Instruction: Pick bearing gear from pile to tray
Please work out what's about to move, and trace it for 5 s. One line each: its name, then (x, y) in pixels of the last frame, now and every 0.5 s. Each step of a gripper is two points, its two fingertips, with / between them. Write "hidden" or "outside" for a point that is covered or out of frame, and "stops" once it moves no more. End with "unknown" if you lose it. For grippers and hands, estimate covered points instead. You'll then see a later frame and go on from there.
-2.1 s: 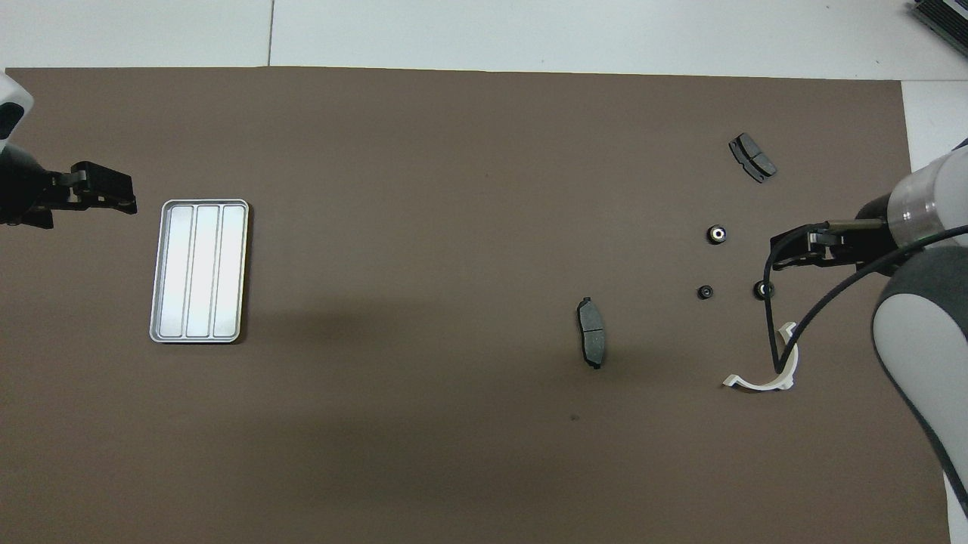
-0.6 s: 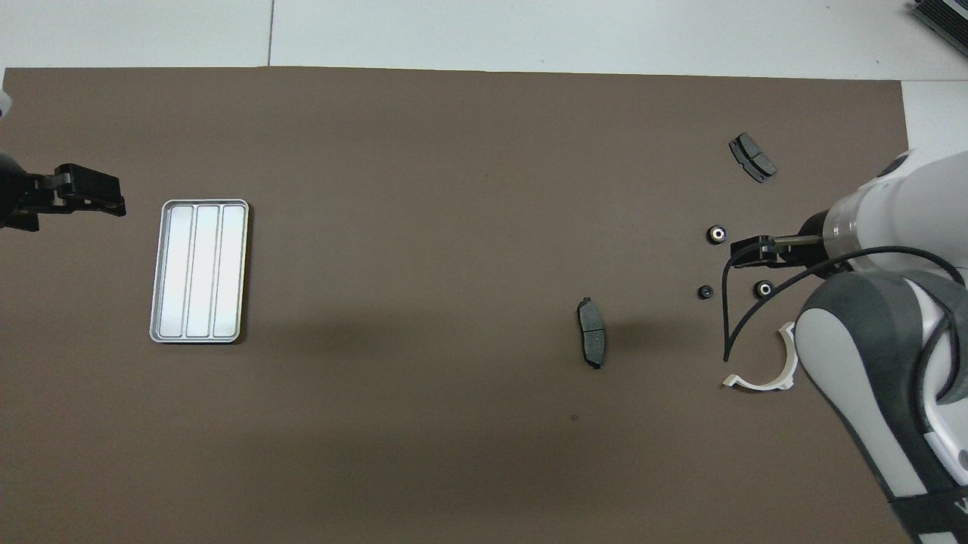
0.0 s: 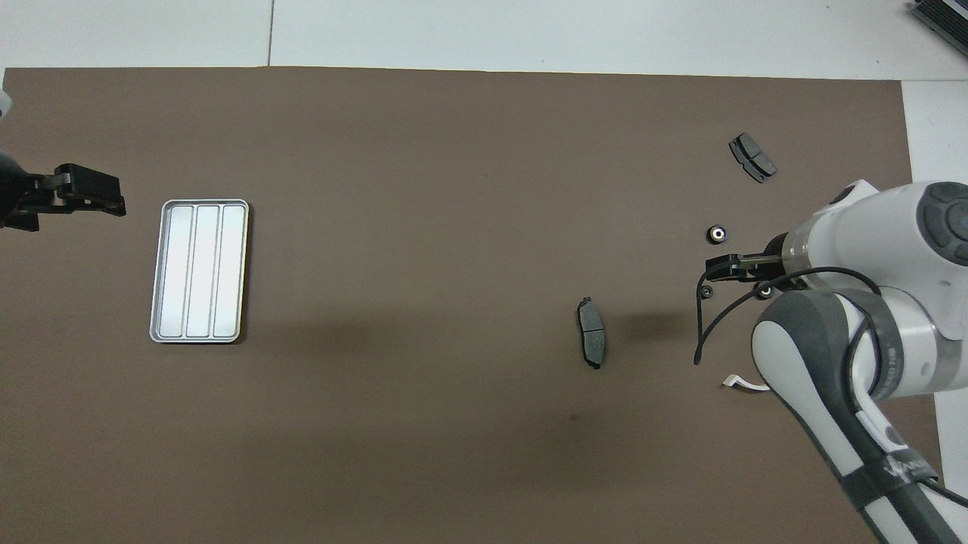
small black bearing gear: (705, 292) (705, 292) (705, 292) hidden hidden hidden hidden (515, 329) (467, 349) hidden (452, 323)
robot's left gripper: (112, 204)/(29, 219) (112, 204)/(29, 219) (112, 204)/(29, 219) (114, 205)/(31, 219) (118, 210)/(35, 225) (118, 210)/(35, 224) (124, 225)/(44, 239) (128, 233)/(52, 248) (135, 243)/(59, 257) (141, 251)/(66, 265) (261, 270)/(190, 276)
robot's right gripper: (763, 274)/(706, 274) (747, 274)/(694, 274) (738, 279)/(687, 279) (727, 285)/(684, 286) (707, 284)/(694, 284) (679, 264)/(666, 264) (585, 275)/(571, 274) (509, 300)/(495, 298) (473, 318)/(447, 313) (525, 283)/(471, 271) (635, 249)/(580, 241)

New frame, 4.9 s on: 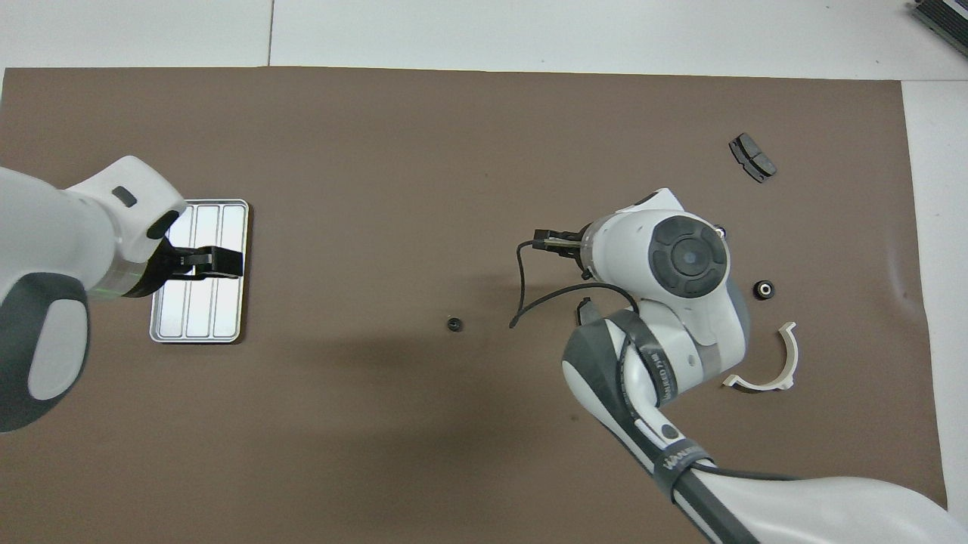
small black bearing gear: (452, 323) (452, 323) (452, 323) hidden hidden hidden hidden hidden hidden (371, 243) (295, 240)
black bearing gear with silver hub: (764, 289) hidden (764, 289) (764, 289) (764, 289) (762, 282) (758, 270) (669, 257) (643, 260) (534, 283) hidden
robot's left gripper: (231, 268)/(158, 272) (360, 268)/(296, 279) (447, 279)/(390, 289) (477, 294)/(425, 302) (479, 308)/(429, 315) (469, 310)/(440, 314) (461, 310)/(447, 312) (458, 310)/(449, 312) (448, 284)/(439, 286) (358, 223)/(348, 226) (244, 223)/(233, 225)
robot's right gripper: (607, 251)/(552, 241) (727, 251)/(670, 250) (796, 267)/(742, 275) (794, 271)/(742, 280) (777, 280)/(740, 286) (767, 277)/(749, 280) (757, 251)/(738, 252) (662, 250)/(642, 249) (612, 257)/(593, 254) (535, 277)/(516, 273) (486, 309)/(468, 305)

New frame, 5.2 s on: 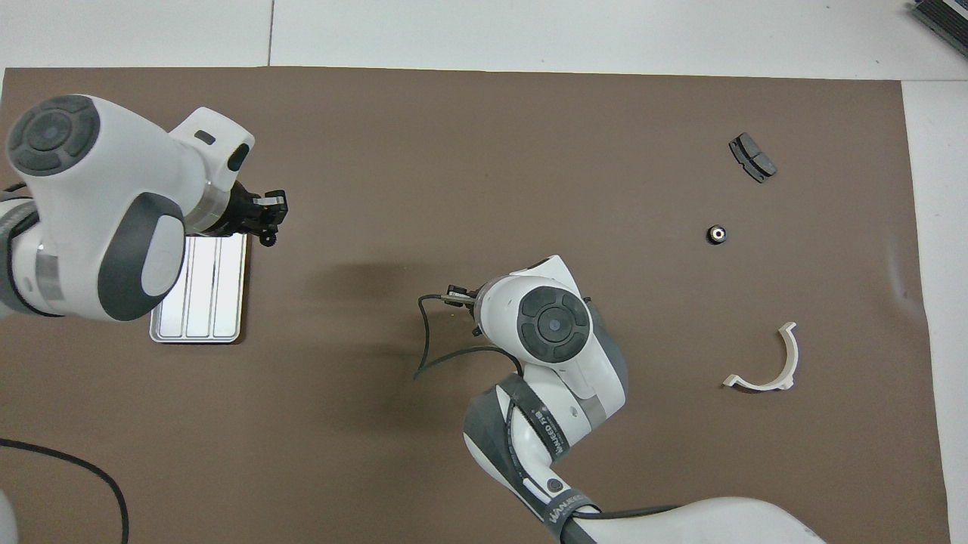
small black bearing gear: (268, 239) (209, 246) (185, 279) (191, 297) (203, 307) (207, 307) hidden hidden hidden (207, 307) (207, 307)
black bearing gear with silver hub: (717, 234) (717, 234) (717, 234) hidden hidden hidden hidden (723, 224) (733, 225) (746, 228) hidden
robot's left gripper: (216, 223)/(206, 226) (185, 242)/(175, 244) (188, 274)/(178, 276) (203, 293)/(193, 294) (213, 288)/(188, 291) (251, 272)/(229, 275) (336, 265)/(309, 270) (429, 273)/(377, 281) (475, 291)/(424, 294) (503, 315)/(452, 312) (498, 321)/(457, 315)
robot's right gripper: (484, 315)/(461, 310) (515, 295)/(464, 281) (632, 243)/(578, 236) (726, 223)/(672, 221) (752, 227)/(700, 225) (740, 228)/(699, 226) (727, 228)/(709, 227) (735, 215)/(716, 214) (761, 217)/(740, 217) (751, 221)/(729, 221) (707, 231)/(686, 230)

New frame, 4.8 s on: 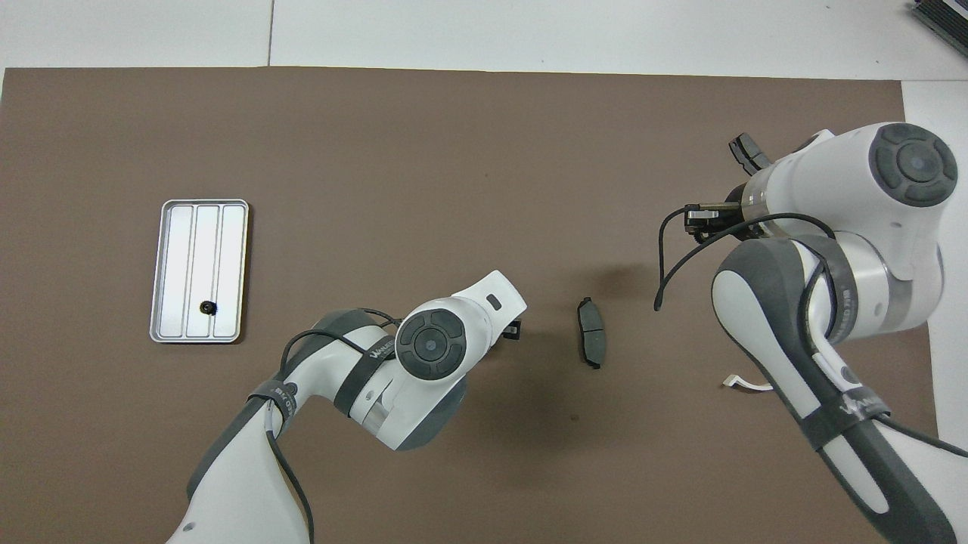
black bearing gear with silver hub: hidden hidden hidden hidden (354, 237) (286, 236) (220, 251) (179, 295) (170, 301) stops
robot's left gripper: (502, 319)/(457, 314) (491, 320)/(458, 315) (481, 318)/(462, 315) (458, 285)/(438, 283) (371, 231)/(350, 230) (262, 235)/(241, 236) (191, 261)/(170, 262) (187, 290)/(166, 291) (174, 296)/(153, 297) (180, 289)/(144, 289) (234, 254)/(202, 255)
robot's right gripper: (715, 228)/(693, 227) (685, 235)/(664, 235) (657, 247)/(636, 247) (601, 262)/(580, 260) (521, 299)/(501, 295) (475, 324)/(457, 319) (489, 323)/(443, 310) (577, 263)/(521, 249) (722, 224)/(658, 213) (832, 200)/(757, 193) (877, 223)/(795, 220)

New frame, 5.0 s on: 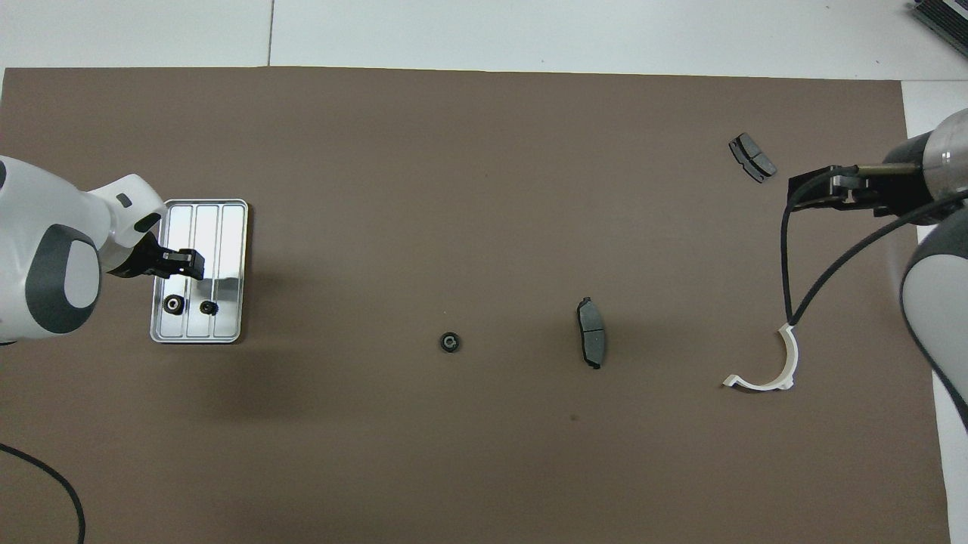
black bearing gear with silver hub: (449, 342) (449, 342) (449, 342) hidden hidden hidden hidden (352, 263) (294, 257) (207, 266) (203, 268)
robot's left gripper: (226, 257)/(194, 257) (328, 243)/(294, 249) (444, 275)/(402, 283) (474, 321)/(428, 324) (463, 325)/(432, 328) (459, 334)/(439, 335) (449, 322)/(429, 324) (359, 249)/(339, 254) (259, 245)/(238, 248) (205, 258)/(184, 260) (209, 258)/(186, 260)
robot's right gripper: (878, 220)/(796, 217) (865, 238)/(785, 236) stops

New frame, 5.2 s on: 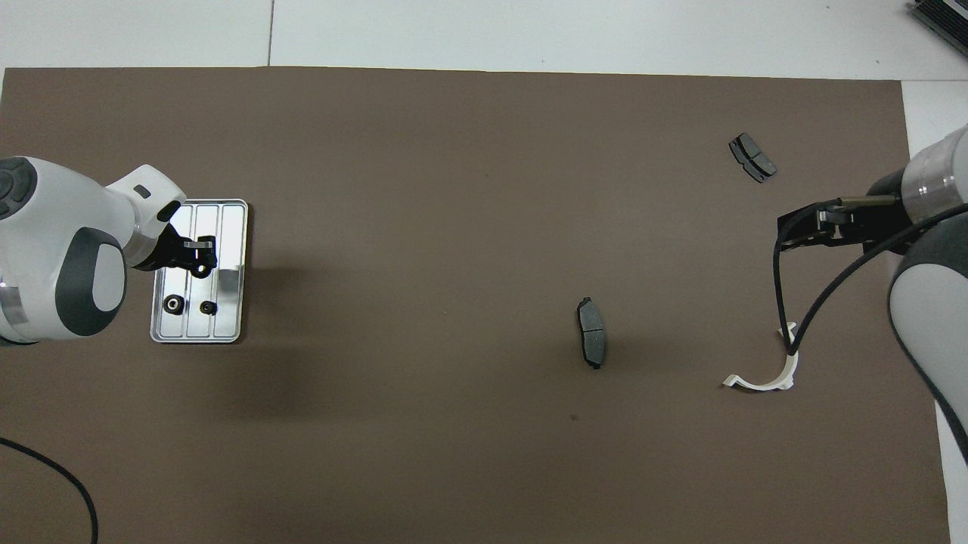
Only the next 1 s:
robot's left gripper: (214, 255)/(181, 259) (206, 237)/(171, 240) (170, 222)/(125, 224)

